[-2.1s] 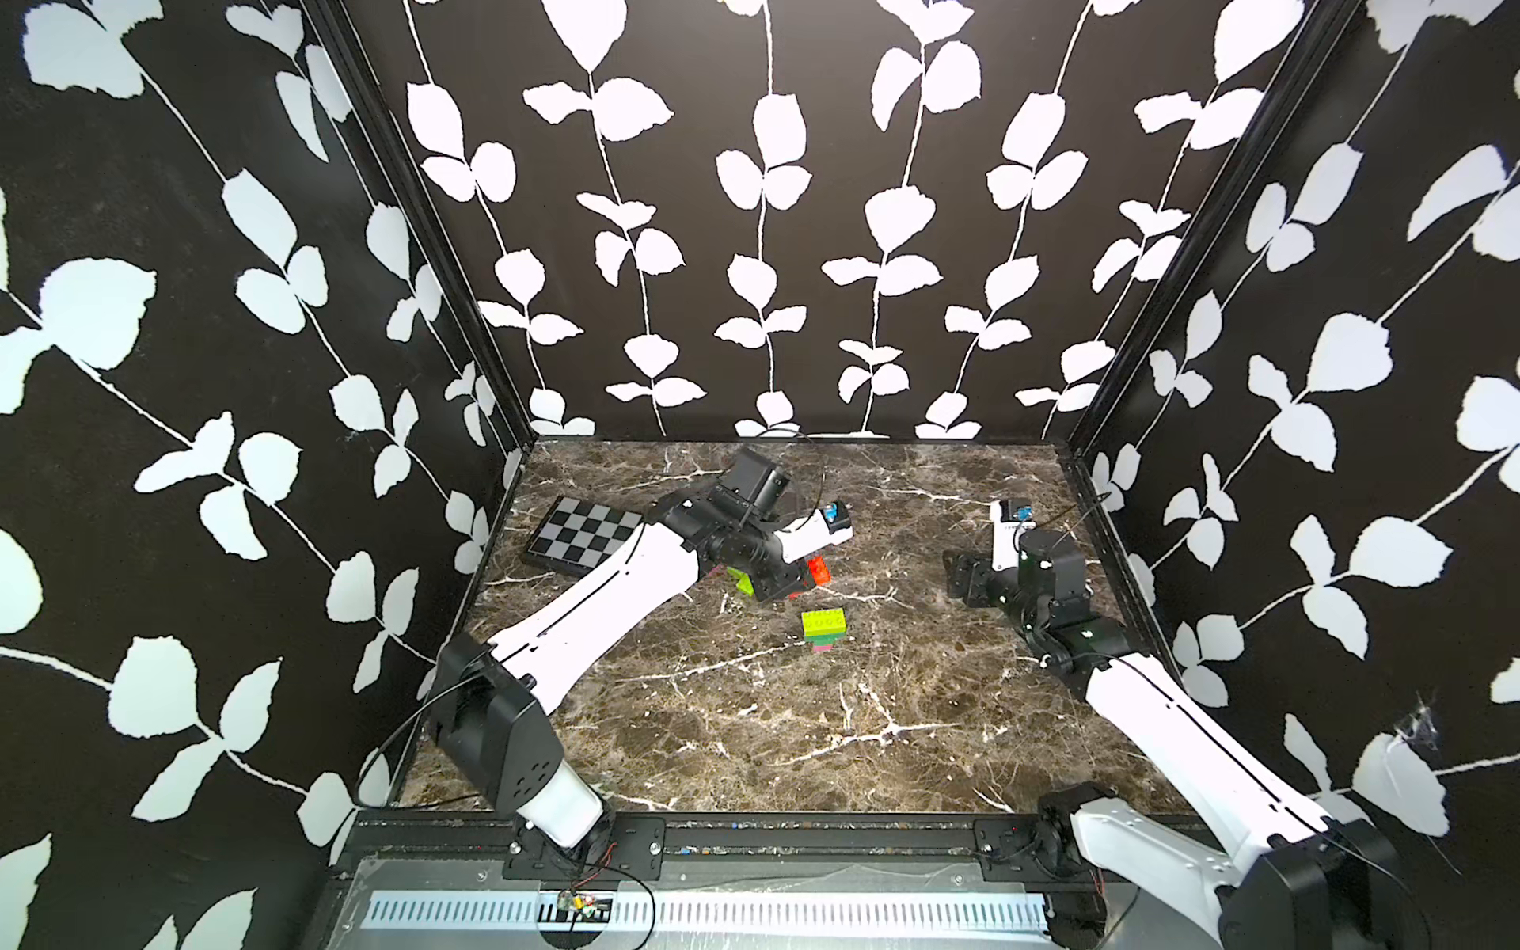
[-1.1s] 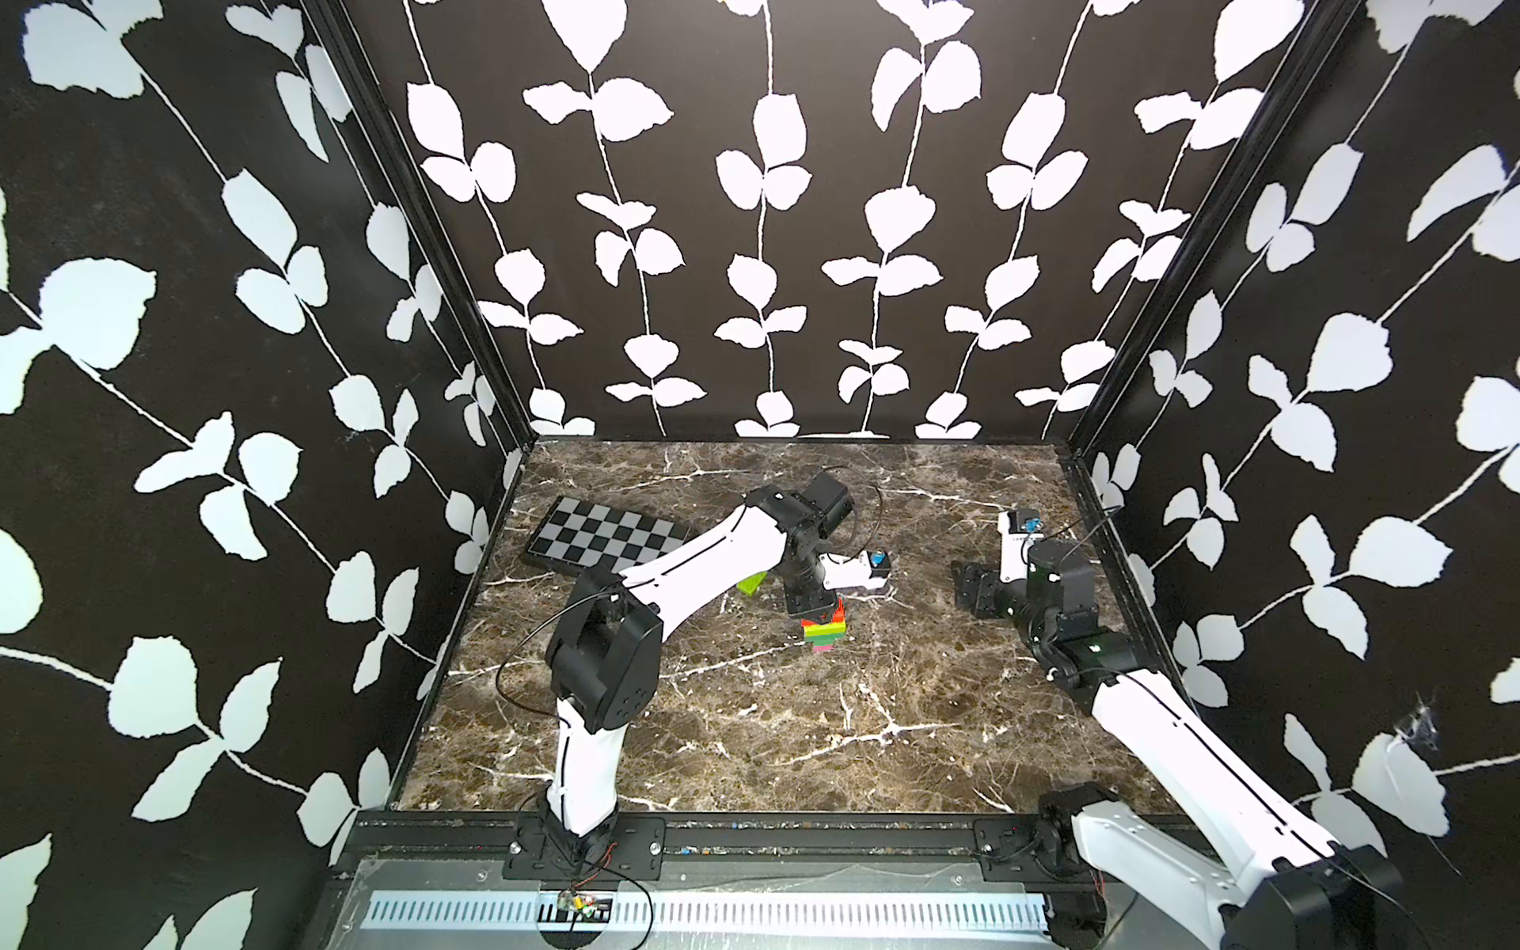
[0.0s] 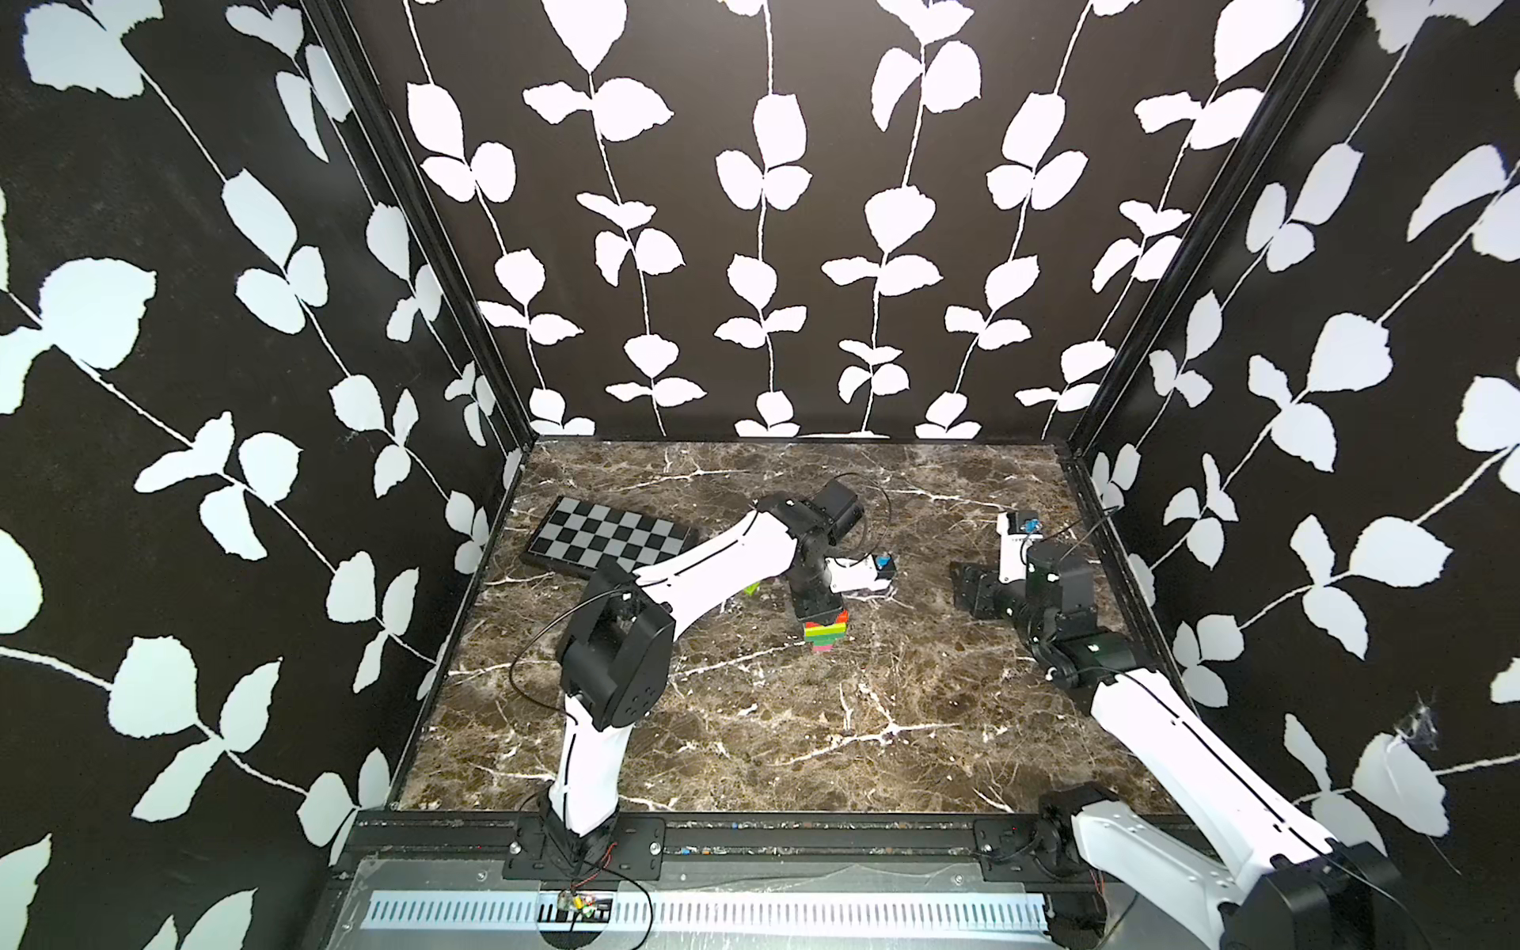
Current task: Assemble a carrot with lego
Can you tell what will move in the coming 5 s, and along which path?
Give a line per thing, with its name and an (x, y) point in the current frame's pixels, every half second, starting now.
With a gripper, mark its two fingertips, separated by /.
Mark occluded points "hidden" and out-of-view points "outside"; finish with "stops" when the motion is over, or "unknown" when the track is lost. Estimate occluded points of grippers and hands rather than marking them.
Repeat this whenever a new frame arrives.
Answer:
left gripper: (826, 627)/(824, 603) (826, 627)/(824, 606) (826, 627)/(824, 606) (826, 629)/(822, 608) (829, 631)/(821, 609) (827, 625)/(819, 604) (817, 617)/(817, 596) (802, 583)/(797, 566) (789, 560)/(777, 541) stops
right gripper: (957, 606)/(952, 565) (955, 606)/(950, 565) (952, 606)/(948, 565) (952, 606)/(948, 567) (950, 608)/(945, 568) (950, 610)/(946, 570) (952, 610)/(948, 572) (926, 625)/(911, 587) (905, 636)/(881, 598) stops

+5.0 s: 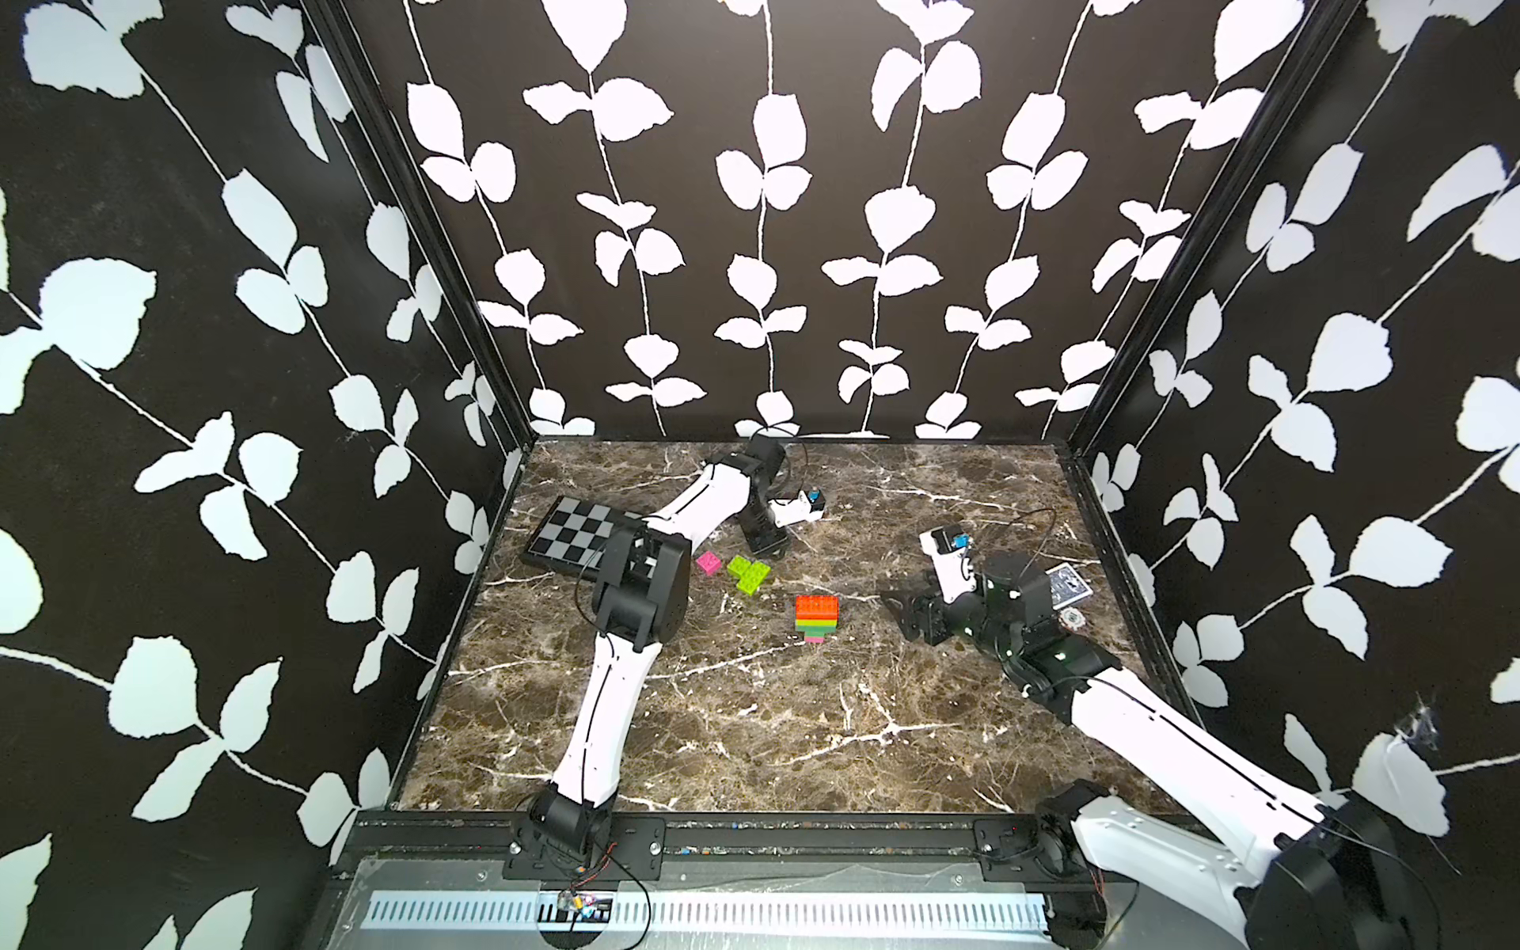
yellow lego brick: hidden hidden (799, 544) (810, 587) (815, 595) stops
left gripper: (779, 556)/(772, 539) (786, 545)/(778, 525) (798, 558)/(794, 534) (807, 599)/(807, 576) (812, 605)/(812, 583) (815, 608)/(815, 587) (815, 609)/(815, 588) (816, 611)/(815, 590) (791, 595)/(781, 577) (755, 579)/(733, 566) (760, 593)/(738, 579)

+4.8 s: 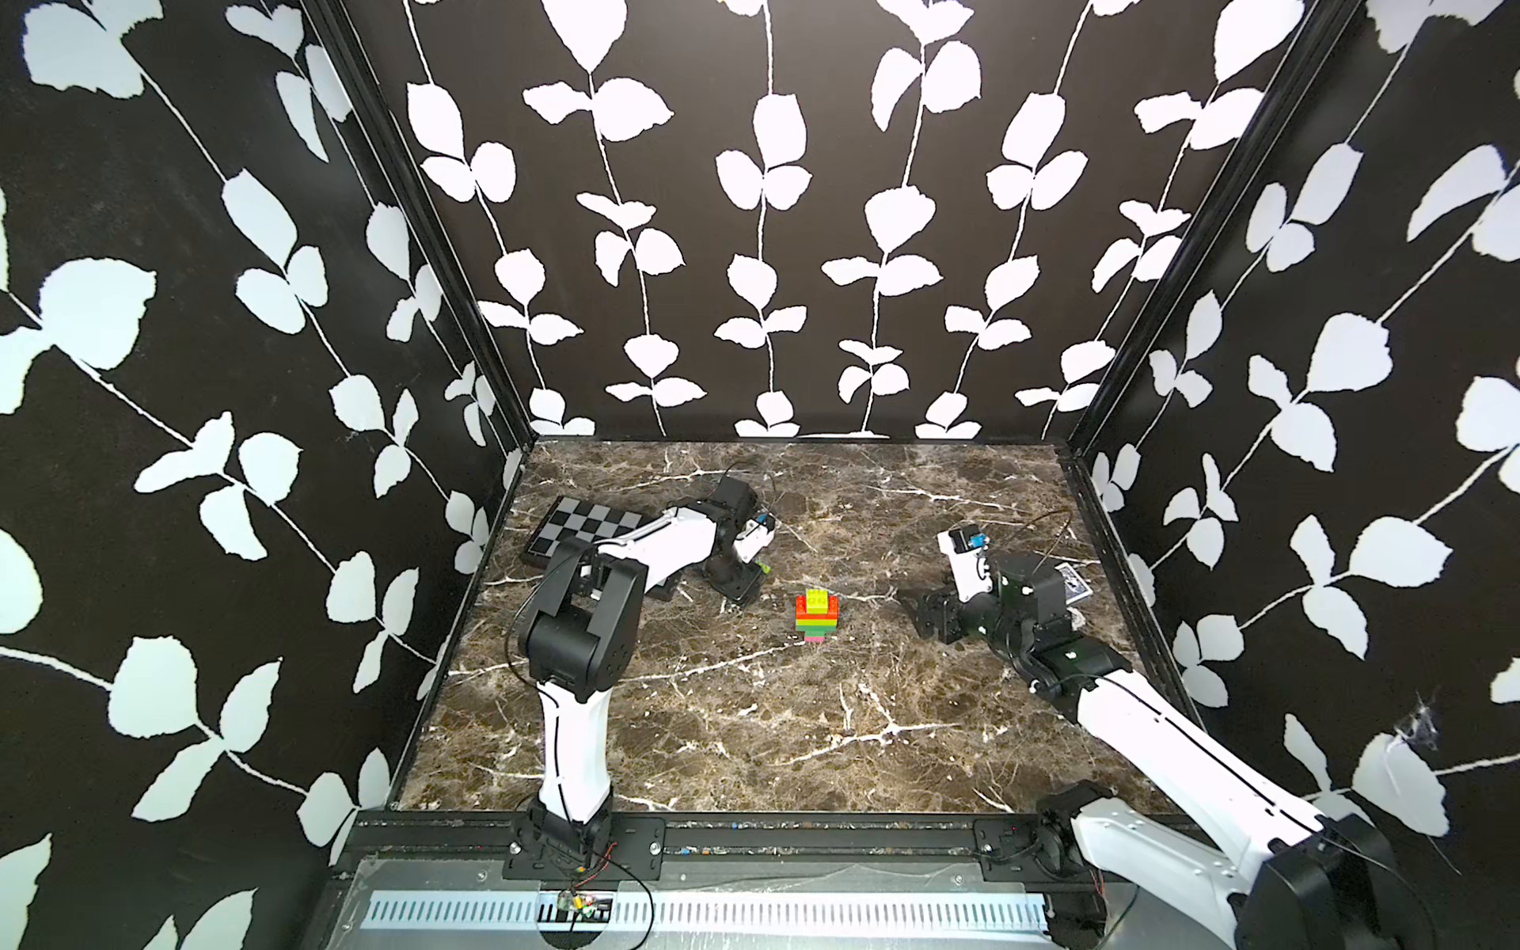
long lime green lego brick: (753, 579) hidden hidden (753, 579) hidden (819, 591) stops
left gripper: (758, 596)/(736, 582) (762, 589)/(741, 575) (762, 587)/(742, 574) (762, 585)/(743, 573) (776, 584)/(762, 569) (805, 598)/(801, 577) (818, 604)/(818, 582) stops

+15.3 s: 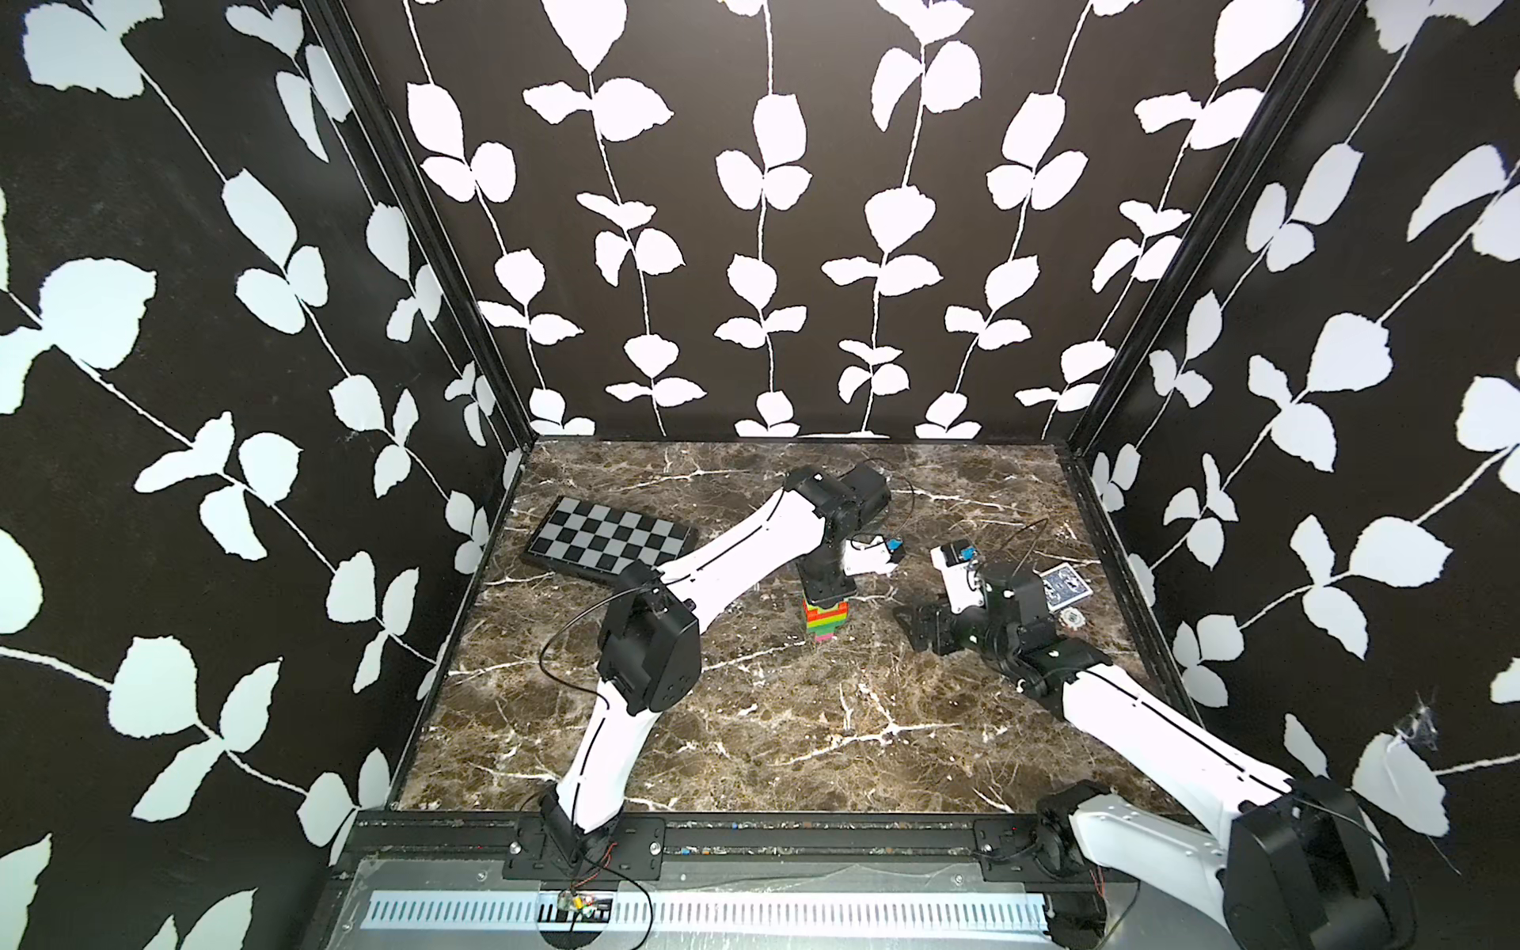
small lime green lego brick: hidden hidden (746, 558) hidden hidden hidden hidden hidden (784, 569) (794, 593) (800, 589)
left gripper: (829, 608)/(824, 587) (825, 618)/(820, 594) (805, 584)/(793, 560) (764, 574)/(746, 559) (755, 574)/(736, 560) (754, 576)/(736, 563) (752, 578)/(736, 566) (758, 581)/(741, 565) (788, 583)/(774, 562) (794, 607)/(783, 586) (798, 603)/(788, 582)
right gripper: (917, 648)/(893, 608) (917, 649)/(893, 610) (914, 651)/(891, 610) (906, 655)/(879, 614) (903, 657)/(875, 617) (902, 659)/(873, 620) (901, 660)/(872, 622) (899, 650)/(871, 615) (877, 608)/(855, 584) (852, 596)/(836, 582) (851, 596)/(834, 582)

